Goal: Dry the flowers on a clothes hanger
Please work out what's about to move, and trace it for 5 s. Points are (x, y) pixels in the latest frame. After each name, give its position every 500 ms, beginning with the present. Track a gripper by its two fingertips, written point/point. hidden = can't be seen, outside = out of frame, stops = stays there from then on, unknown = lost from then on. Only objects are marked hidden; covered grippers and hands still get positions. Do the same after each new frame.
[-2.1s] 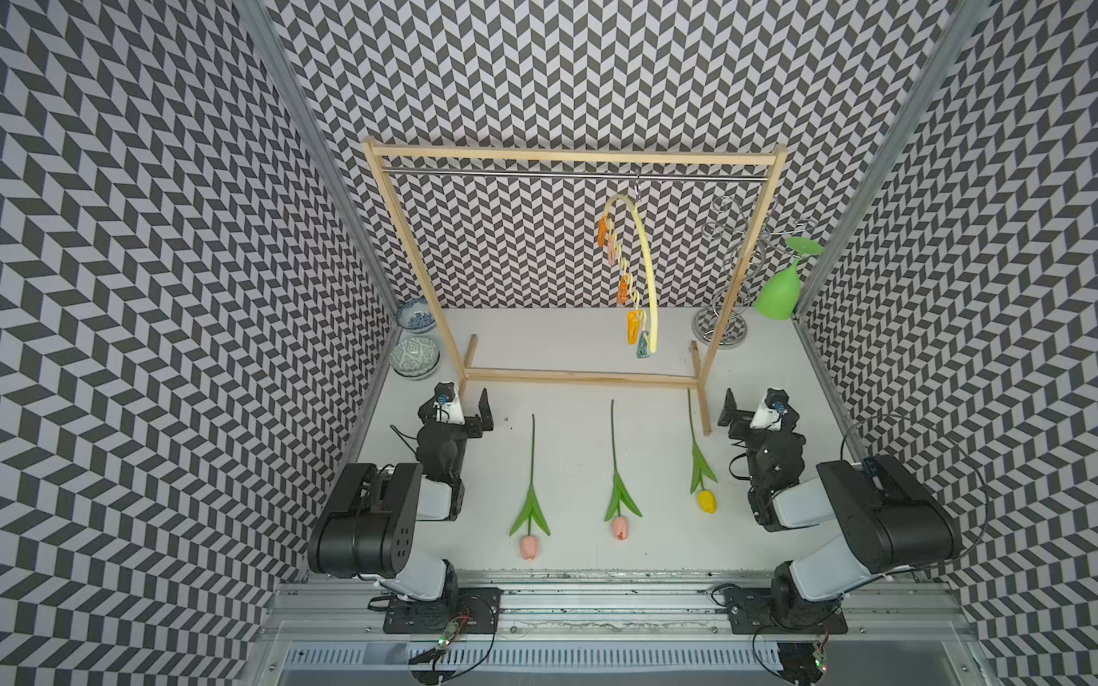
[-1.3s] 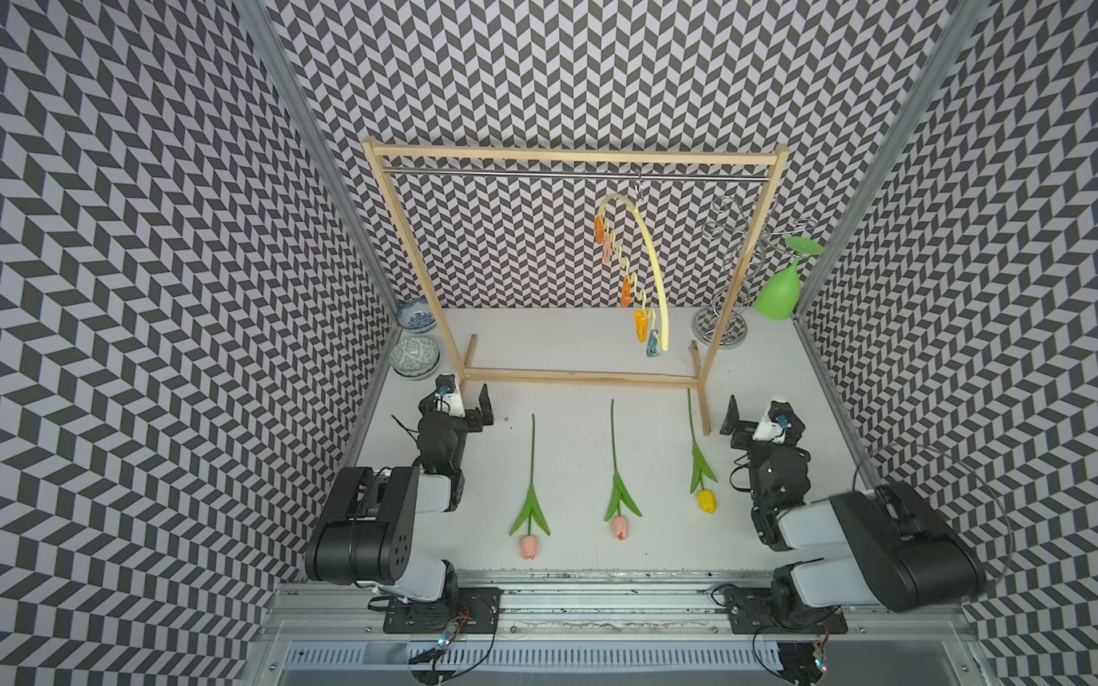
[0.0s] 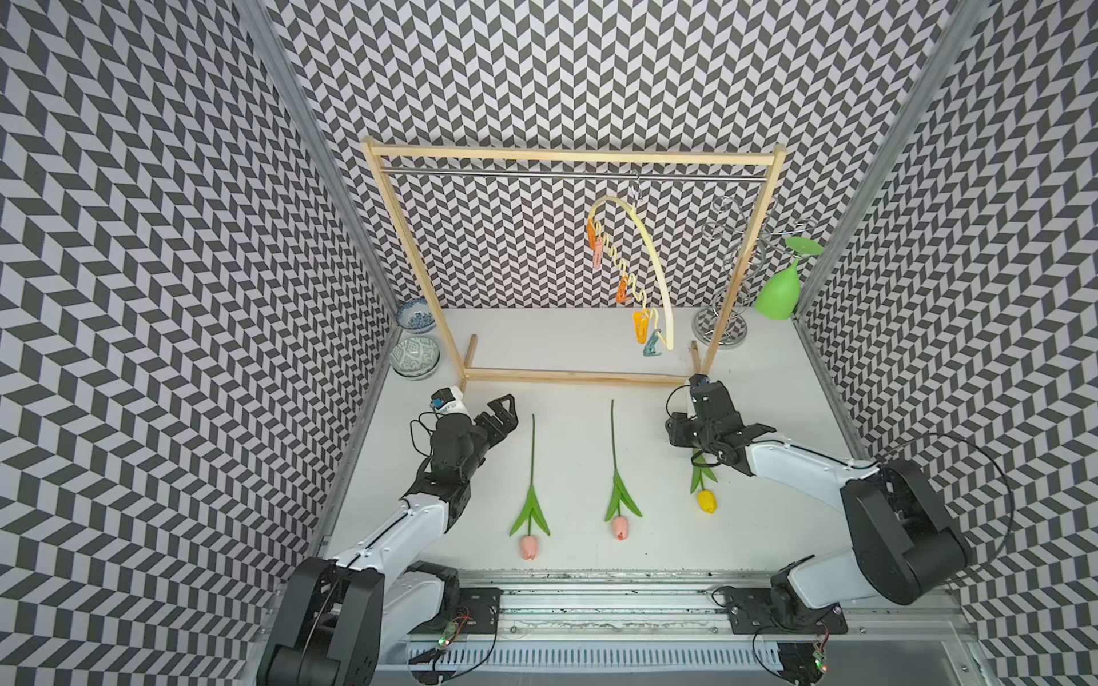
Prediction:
yellow tulip: (700, 466) (700, 466) (700, 466) (700, 466) (700, 466) (700, 466) (697, 482) (692, 473) (684, 440) stops
robot's left gripper: (486, 418)/(513, 398) (482, 414)/(508, 396) (485, 413)/(511, 396) (484, 417)/(511, 398) (485, 418)/(511, 400) (485, 418)/(512, 400) (486, 418)/(511, 400) (482, 412)/(507, 395) (516, 379)/(541, 375) (582, 354)/(607, 373) (581, 377)/(605, 392)
robot's right gripper: (667, 424)/(683, 425) (681, 428)/(693, 429) (689, 428)/(699, 428) (688, 426)/(693, 426) (686, 430)/(694, 430) (685, 432)/(693, 432) (682, 440)/(683, 440) (681, 436)/(682, 436) (693, 413)/(694, 413) (689, 391)/(692, 392) (707, 426)/(722, 440)

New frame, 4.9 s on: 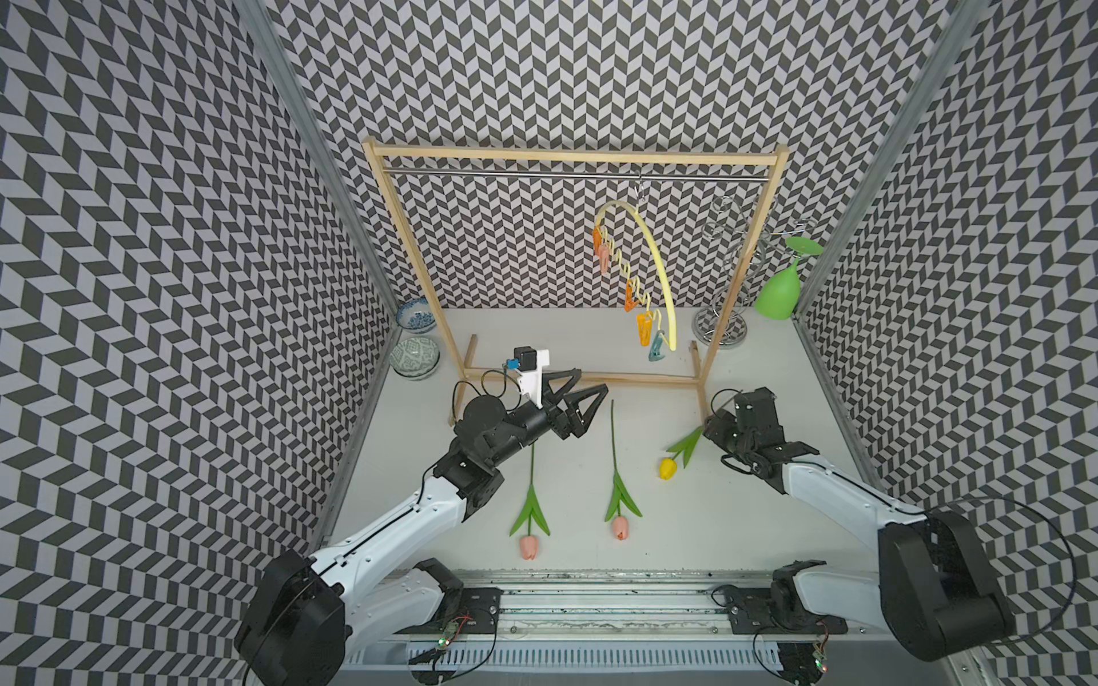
yellow tulip: (691, 441) (691, 441) (691, 439) (697, 439) (698, 432) (681, 431) (673, 423) (669, 411) (666, 410) stops
robot's left gripper: (581, 372)/(606, 388) (580, 380)/(605, 394) (579, 380)/(604, 394) (578, 381)/(604, 394) (575, 372)/(603, 387) (599, 354)/(622, 388) (632, 342)/(645, 377) (648, 343)/(659, 379) (647, 340)/(658, 376) (652, 332)/(664, 368) (655, 332)/(666, 367)
robot's right gripper: (704, 420)/(721, 433) (712, 414)/(723, 426) (706, 413)/(711, 419) (713, 409)/(714, 410) (710, 390)/(711, 390) (686, 390)/(686, 390) (673, 384)/(674, 383) (667, 377)/(667, 377) (664, 376)/(664, 375) stops

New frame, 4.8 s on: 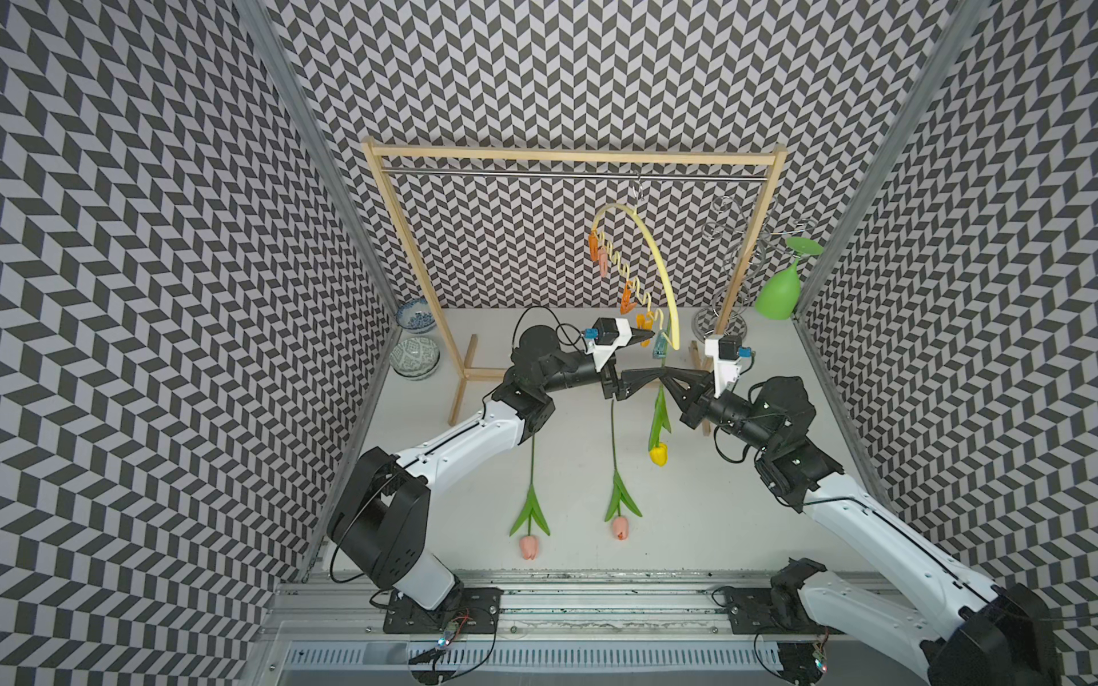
robot's left gripper: (653, 334)/(665, 369) (657, 332)/(666, 364) (662, 338)/(668, 356) (668, 338)/(672, 350) (672, 331)/(678, 342) (675, 335)/(679, 344) (676, 335)/(680, 342) (677, 337)/(680, 343) (676, 335)/(685, 352) (675, 334)/(686, 356) (679, 340)/(689, 362)

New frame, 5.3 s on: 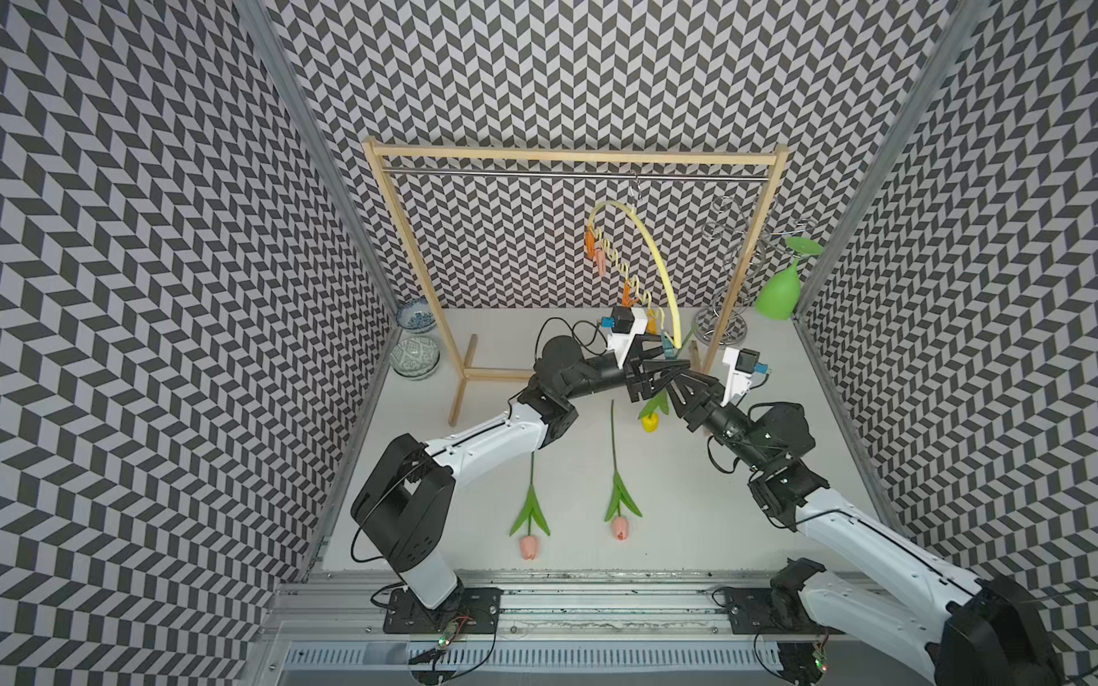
yellow tulip: (661, 391) (641, 377) (638, 381) (632, 381) (626, 382) (622, 382) (614, 380) (605, 379) (593, 380) (583, 381) (577, 377)
pink tulip: (619, 489) (619, 489) (619, 489) (619, 489) (619, 489) (619, 489) (619, 489) (619, 489) (620, 490) (630, 489) (653, 473)
robot's left gripper: (679, 342)/(690, 364) (667, 344)/(689, 381) (641, 358)/(668, 393) (549, 423)/(588, 429) (524, 441)/(560, 431) (522, 434)/(558, 425) stops
robot's right gripper: (662, 372)/(669, 369) (671, 373)/(681, 370) (681, 374)/(696, 372) (664, 405)/(686, 403) (624, 471)/(638, 469) (606, 459)/(613, 457) (608, 454)/(616, 453) (610, 453)/(617, 453) (611, 459)/(618, 459) (623, 468)/(624, 468) (656, 436)/(657, 436)

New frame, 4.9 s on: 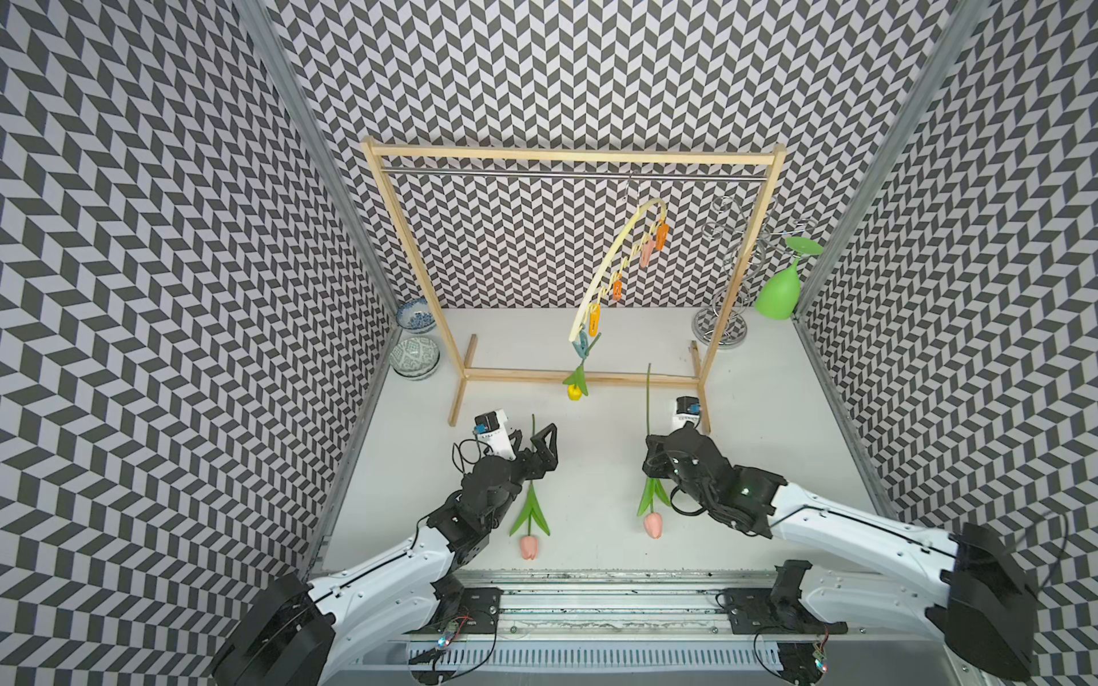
yellow tulip: (578, 376) (573, 377) (568, 370) (557, 364) (575, 360) (611, 365) (645, 388) (675, 373) (693, 355) (681, 377) (669, 382)
pink tulip: (650, 475) (644, 472) (606, 477) (573, 453) (580, 446) (611, 451) (624, 446) (639, 440) (659, 432) (666, 430) (664, 424)
yellow clothes hanger with clips: (619, 268) (618, 269) (619, 266) (617, 265) (624, 263) (633, 268) (643, 271) (638, 268) (633, 264) (638, 268) (643, 266)
robot's left gripper: (521, 432)/(554, 427) (506, 416)/(534, 403) (499, 399)/(523, 383) (495, 400)/(517, 381) (491, 396)/(512, 378) (507, 379)/(528, 371) (543, 363)/(565, 362) (594, 336)/(616, 345) (629, 320)/(651, 331) (644, 317)/(666, 327) (654, 313)/(673, 322)
robot's right gripper: (648, 439)/(649, 439) (639, 439)/(640, 439) (596, 448)/(596, 448) (559, 418)/(560, 418) (574, 407)/(575, 407) (607, 412)/(608, 412) (626, 410)/(627, 410) (640, 405)/(641, 405) (662, 397)/(662, 397) (671, 395)/(671, 395) (670, 389)/(671, 389)

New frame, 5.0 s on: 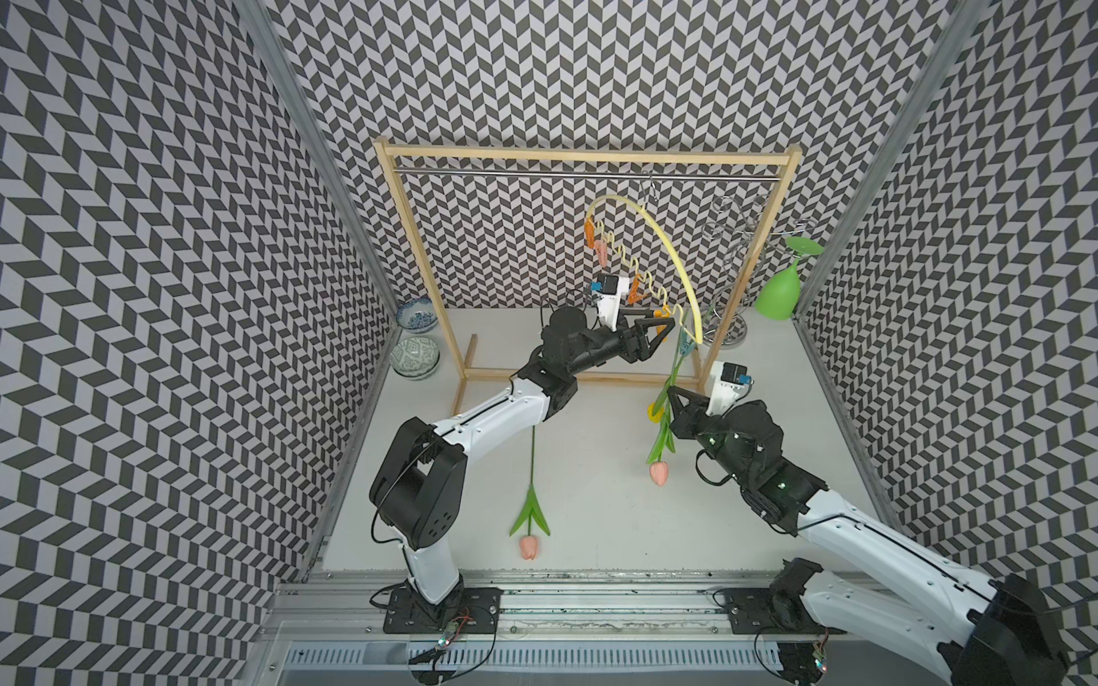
yellow tulip: (669, 382) (664, 380) (662, 381) (666, 381) (679, 370) (683, 359) (686, 358) (684, 363) (674, 377) (667, 380) (662, 382)

